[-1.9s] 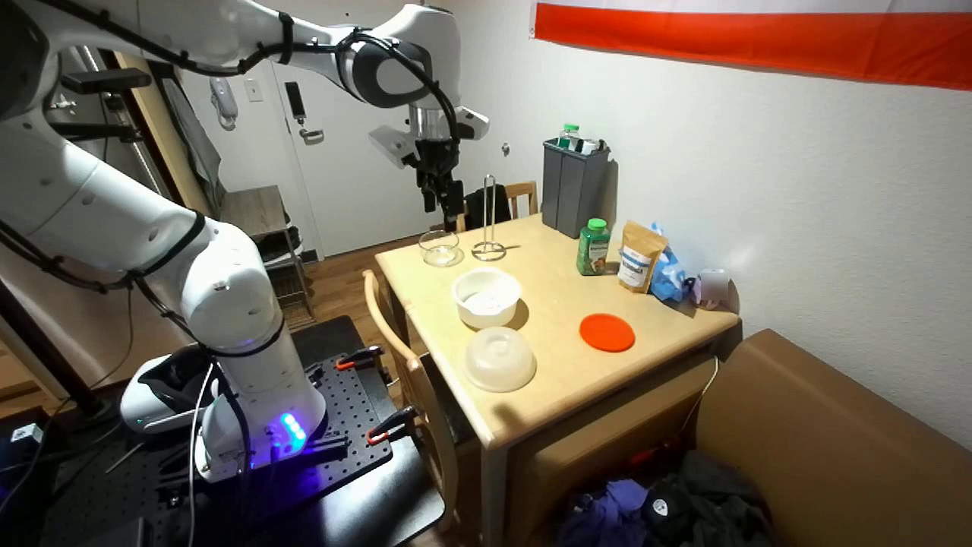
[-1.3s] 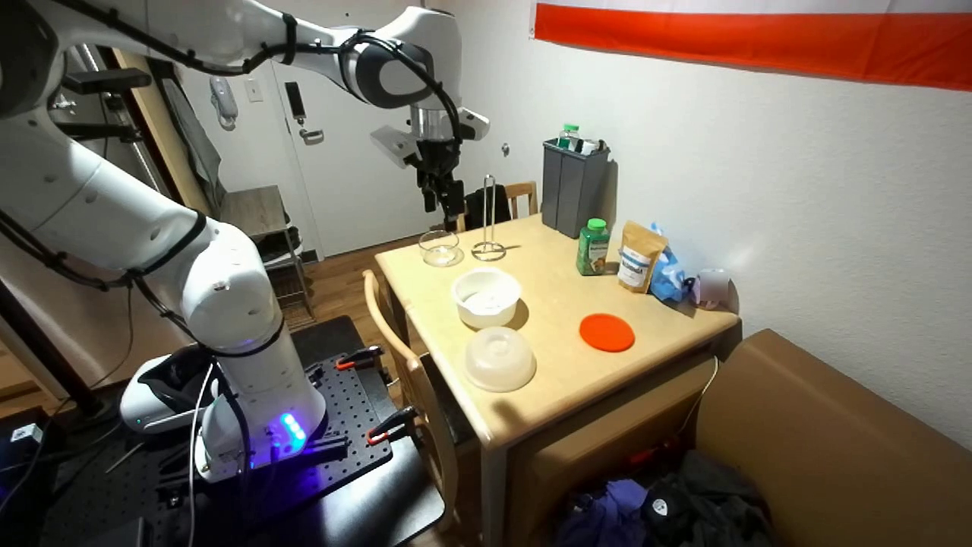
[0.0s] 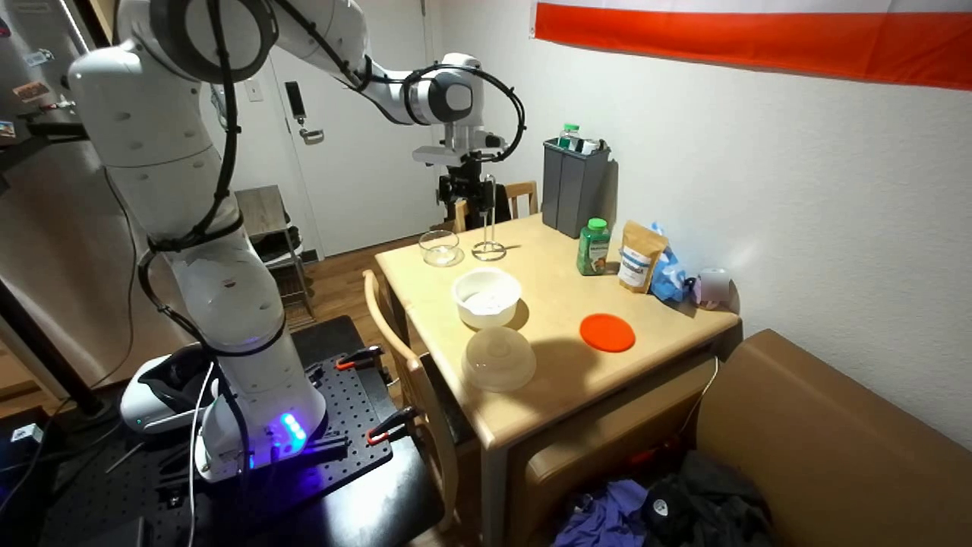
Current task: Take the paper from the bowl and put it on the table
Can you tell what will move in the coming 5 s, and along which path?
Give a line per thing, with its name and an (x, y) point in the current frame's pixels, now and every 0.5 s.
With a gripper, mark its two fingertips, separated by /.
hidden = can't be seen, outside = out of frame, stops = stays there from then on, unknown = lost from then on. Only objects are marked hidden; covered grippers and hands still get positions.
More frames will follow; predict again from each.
gripper: (480, 226)/(453, 220) (484, 238)/(459, 228) (490, 260)/(466, 249) (491, 263)/(466, 252) (495, 283)/(472, 270) (496, 302)/(475, 288) (502, 303)/(481, 290) (507, 288)/(484, 279) (501, 287)/(479, 278) (501, 294)/(479, 284) (502, 299)/(482, 289)

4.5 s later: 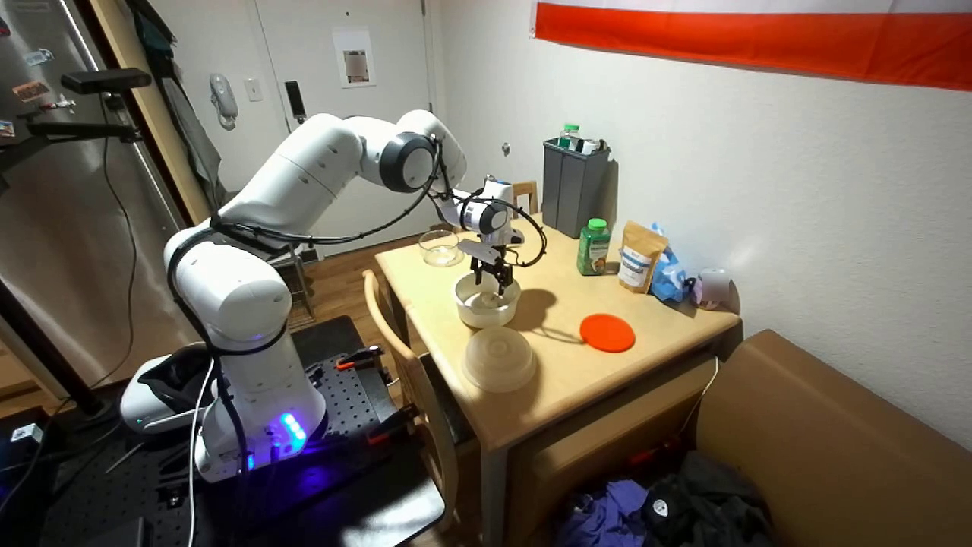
gripper: (501, 294)/(479, 285) (502, 299)/(482, 289) (503, 300)/(482, 289) (501, 300)/(481, 289) (496, 302)/(479, 292) (495, 303)/(477, 291) (493, 303)/(475, 290) (495, 304)/(476, 292) (497, 308)/(478, 295) (499, 307)/(484, 297) (495, 305)/(490, 302)

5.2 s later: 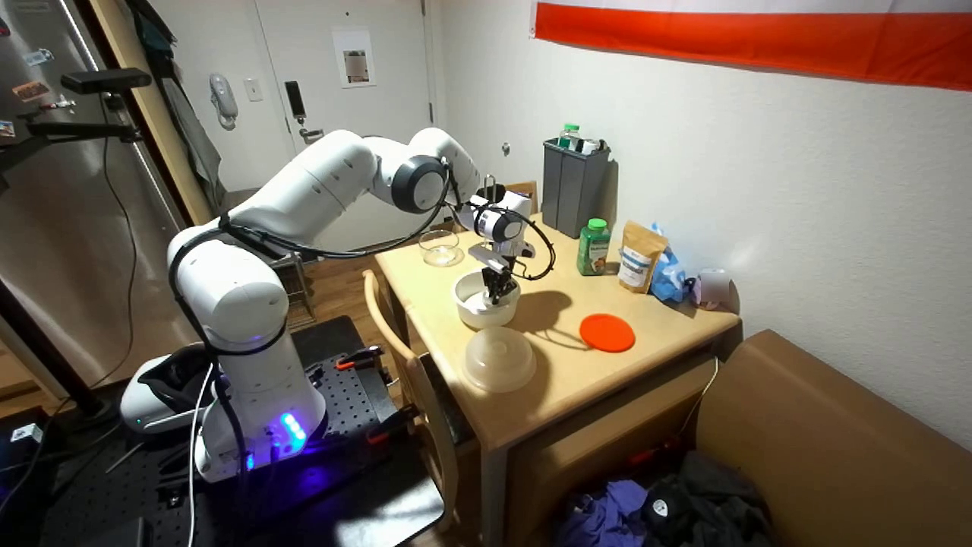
crumpled white paper: (492, 304) (494, 291) (497, 279) (502, 277) (504, 285) (503, 304) (511, 306) (522, 304) (530, 315) (531, 321) (530, 324)
gripper: (495, 304)/(491, 301) (499, 290)/(494, 286) (496, 275)/(495, 275) (499, 271)/(498, 271) (499, 283)/(498, 282) (495, 302)/(495, 301) (505, 303)/(505, 303) (516, 298)/(516, 298) (523, 311)/(523, 311) (530, 316)/(530, 316) (531, 323)/(530, 315)

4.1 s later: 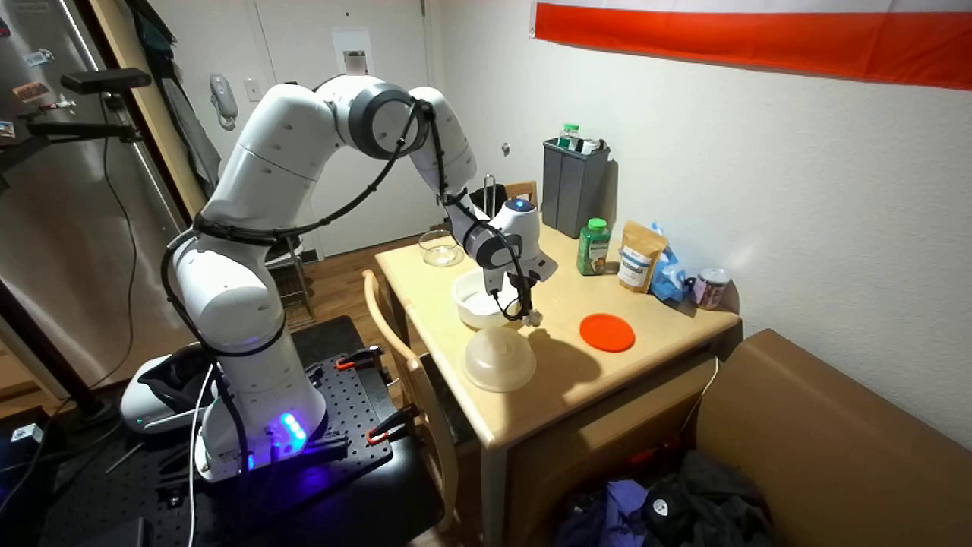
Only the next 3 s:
gripper: (525, 315)/(525, 314) (531, 317)/(531, 316) (532, 323)/(530, 312) (521, 304)/(517, 282) (497, 284)/(490, 266) (464, 264)/(454, 252) (435, 233)/(421, 227)

